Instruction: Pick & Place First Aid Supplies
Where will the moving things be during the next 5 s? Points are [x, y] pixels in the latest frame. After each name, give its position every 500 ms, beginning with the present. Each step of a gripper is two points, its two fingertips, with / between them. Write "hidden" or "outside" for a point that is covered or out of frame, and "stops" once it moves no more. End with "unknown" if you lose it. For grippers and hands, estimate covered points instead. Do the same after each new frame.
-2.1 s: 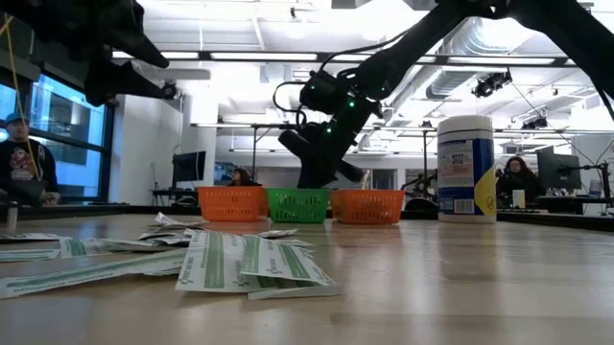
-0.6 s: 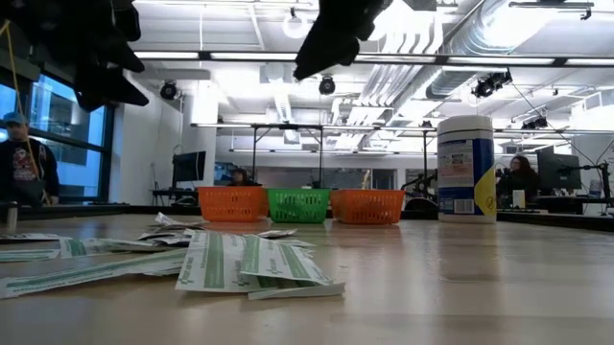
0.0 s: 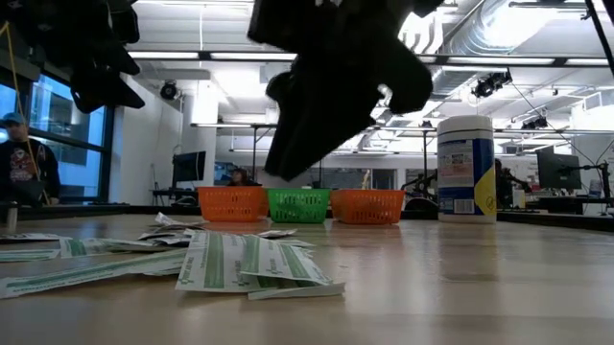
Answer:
small wrapped bandage: [269, 241] [269, 241] [269, 241] [251, 230] [262, 226] [315, 161] [343, 132] [357, 150] [363, 174] [365, 186] [370, 189]
robot's right gripper: [285, 175]/[272, 171] [286, 227]/[270, 217] [296, 262]/[282, 252] [310, 284]/[303, 280] [304, 268]/[304, 267] [332, 158]/[332, 158] [356, 143]/[356, 143] [362, 155]/[363, 155] [361, 176]/[361, 176] [362, 189]/[362, 189] [368, 191]/[368, 191]

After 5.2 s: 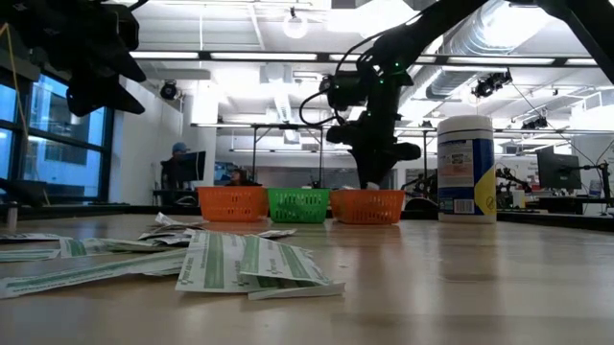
green-striped wrapped bandage: [283, 261] [283, 261] [283, 261] [283, 261] [283, 261] [282, 262] [275, 265] [271, 258] [308, 236] [321, 219] [319, 205]
green-striped wrapped bandage: [217, 262] [217, 262] [217, 262] [217, 262] [217, 262] [216, 262] [208, 264] [207, 259] [258, 238] [279, 222] [281, 210]
green-striped wrapped bandage: [261, 265] [261, 265] [261, 265] [261, 265] [261, 265] [260, 266] [253, 268] [251, 263] [296, 243] [313, 229] [313, 218]
long wrapped bandage: [96, 271] [96, 271] [96, 271] [96, 271] [96, 271] [95, 271] [91, 271] [98, 266] [169, 247] [204, 232] [217, 219]
green-striped wrapped bandage: [293, 279] [293, 279] [293, 279] [293, 279] [293, 279] [292, 279] [287, 281] [285, 276] [326, 255] [339, 239] [334, 227]
robot's left gripper: [144, 104]/[145, 75] [141, 104]/[141, 73] [140, 103]/[138, 72] [137, 102]/[133, 70] [134, 101]/[128, 68] [129, 101]/[122, 66] stops
robot's right gripper: [366, 190]/[372, 191] [360, 175]/[375, 178] [351, 148]/[366, 154] [330, 107]/[337, 121] [297, 104]/[292, 123] [288, 218]/[284, 217] [284, 261]/[278, 253] [299, 285]/[296, 279] [303, 249]/[303, 249] [318, 166]/[318, 166] [324, 178]/[324, 179]

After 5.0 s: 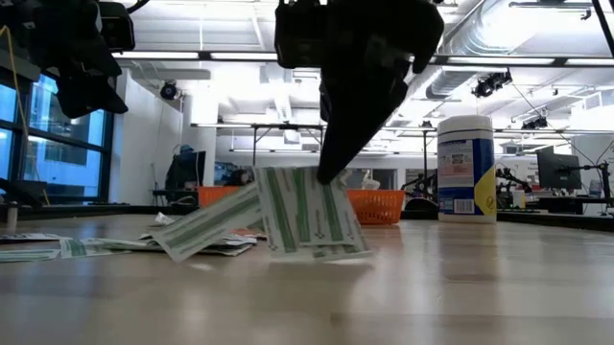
green-striped wrapped bandage: [319, 205] [317, 195] [326, 168] [325, 164] [301, 187] [259, 188] [291, 208] [322, 228] [328, 235] [328, 241] [328, 242]
green-striped wrapped bandage: [281, 210] [272, 204] [290, 176] [287, 169] [253, 190] [220, 185] [249, 207] [276, 228] [284, 233] stops
green-striped wrapped bandage: [313, 218] [301, 208] [317, 177] [319, 169] [294, 191] [248, 191] [278, 212] [307, 231] [311, 235] stops
long wrapped bandage: [217, 219] [212, 221] [240, 235] [257, 243] stops
green-striped wrapped bandage: [334, 227] [342, 251] stops
robot's left gripper: [126, 103]/[119, 69] [126, 103]/[119, 69] [126, 103]/[119, 69] [127, 104]/[120, 70] [128, 103]/[121, 69] [141, 91]/[131, 52] [139, 105]/[127, 67] stops
robot's right gripper: [324, 178]/[324, 179] [320, 164]/[321, 165] [341, 134]/[341, 134] [336, 126]/[336, 126] [302, 157]/[302, 157] [280, 165]/[280, 165] [283, 169]/[283, 169] [340, 207]/[341, 208] [336, 199]/[340, 208] [341, 198]/[342, 206] [350, 216]/[352, 225]

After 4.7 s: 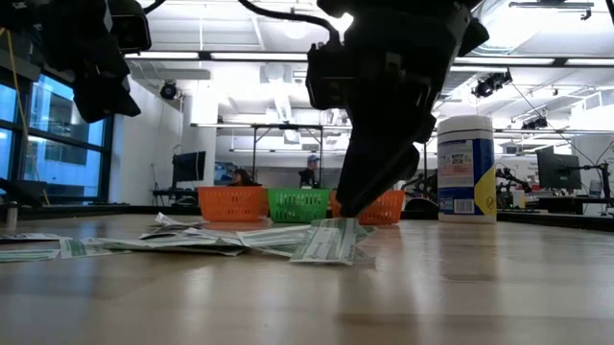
green-striped wrapped bandage: [328, 241] [327, 242] [324, 211] [321, 179] [338, 159] [363, 163] hidden hidden hidden hidden hidden
robot's left gripper: [138, 106]/[127, 69] [137, 108]/[125, 71] [137, 108]/[125, 71] [136, 109]/[124, 73] [136, 109]/[125, 73] [148, 109]/[142, 76] [150, 111]/[149, 79] [152, 112]/[151, 80] [152, 112]/[151, 80] [150, 111]/[149, 78] [146, 111]/[142, 78]
robot's right gripper: [342, 200]/[345, 213] [347, 218]/[349, 222] [345, 205]/[345, 205] [342, 134]/[342, 134] [357, 134]/[357, 134] [379, 147]/[379, 147] [389, 175]/[389, 175] [382, 176]/[382, 176] [376, 171]/[383, 175] [349, 139]/[352, 148] [352, 135]/[345, 149]

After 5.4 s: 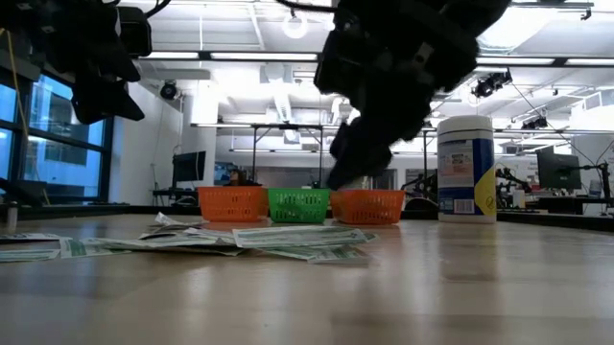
green-striped wrapped bandage: [298, 236] [298, 236] [297, 236] [295, 234] [292, 217] [303, 180] [335, 163] [363, 160] [365, 182] [362, 188] hidden
green-striped wrapped bandage: [335, 254] [335, 254] [335, 254] [333, 254] [325, 253] [319, 252] stops
robot's left gripper: [143, 110]/[138, 75] [141, 110]/[135, 74] [140, 110]/[135, 73] [140, 109]/[134, 73] [136, 108]/[128, 70] [135, 108]/[126, 69] [136, 107]/[127, 69] [145, 109]/[141, 74] [148, 111]/[148, 77] stops
robot's right gripper: [337, 165]/[329, 181] [338, 205]/[330, 215] [343, 226]/[338, 234] [340, 231]/[339, 234] [332, 201]/[332, 201] [335, 175]/[335, 175] [362, 153]/[362, 153] [385, 156]/[385, 156] [384, 187]/[384, 187] [382, 196]/[383, 196] [377, 195]/[385, 197]

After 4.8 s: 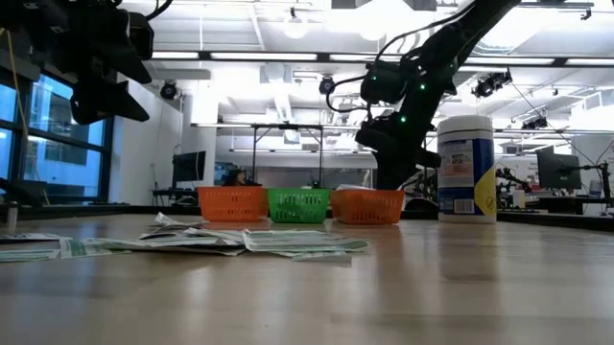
green-striped wrapped bandage: [304, 241] [304, 241] [304, 241] [304, 241] [304, 241] [304, 241] [304, 241] [304, 236] [303, 214] [307, 148] [331, 148]
long wrapped bandage: [257, 244] [257, 244] [257, 244] [257, 244] [257, 244] [257, 244] [257, 244] [261, 242] [266, 240] stops
green-striped wrapped bandage: [319, 252] [319, 252] [319, 252] [319, 252] [319, 252] [319, 252] [319, 252] [312, 253] [306, 253] stops
robot's left gripper: [148, 112]/[149, 77] [148, 112]/[149, 77] [148, 112]/[148, 78] [146, 111]/[145, 77] [141, 111]/[139, 75] [134, 112]/[131, 74] [130, 116]/[126, 79] [126, 118]/[122, 82] stops
robot's right gripper: [380, 196]/[384, 196] [374, 178]/[384, 182] [360, 146]/[366, 154] [342, 111]/[339, 123] [334, 154]/[329, 166] [332, 220]/[330, 223] [328, 230]/[328, 230] [324, 249]/[325, 246] [325, 229]/[325, 229] [320, 151]/[320, 151] [353, 154]/[353, 154]

